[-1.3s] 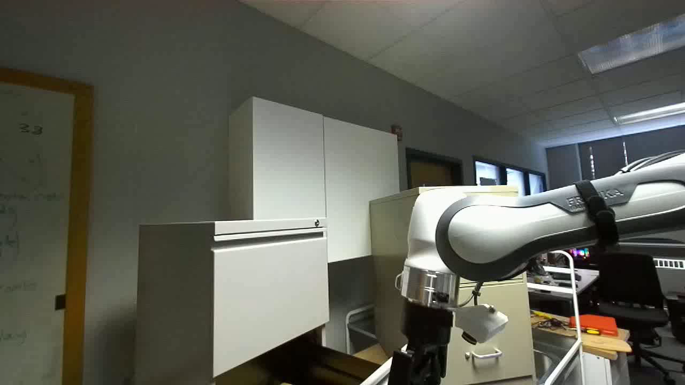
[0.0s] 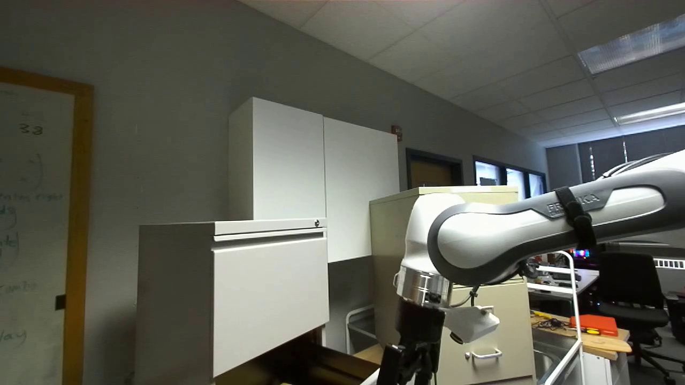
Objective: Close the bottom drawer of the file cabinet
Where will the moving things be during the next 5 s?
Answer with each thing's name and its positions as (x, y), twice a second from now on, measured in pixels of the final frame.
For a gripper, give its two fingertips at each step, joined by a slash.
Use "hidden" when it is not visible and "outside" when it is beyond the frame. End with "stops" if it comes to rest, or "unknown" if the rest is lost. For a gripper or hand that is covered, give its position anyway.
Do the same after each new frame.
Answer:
light grey file cabinet drawer: (340, 372) (340, 372) (336, 372) (329, 371) (322, 370) (317, 369) stops
gripper: outside outside outside outside (324, 381)/(323, 381) (270, 331)/(270, 331) (274, 321)/(273, 321) (313, 328)/(312, 328) (330, 358)/(330, 357) (342, 376)/(342, 376) outside

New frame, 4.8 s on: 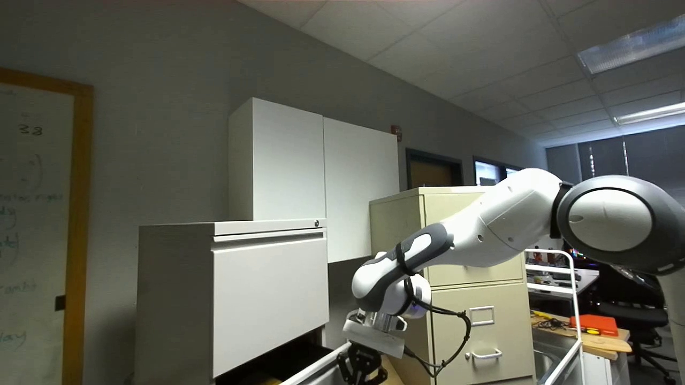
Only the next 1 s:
light grey file cabinet drawer: (316, 369) (311, 369) (301, 369)
gripper: outside outside (298, 372)/(298, 372)

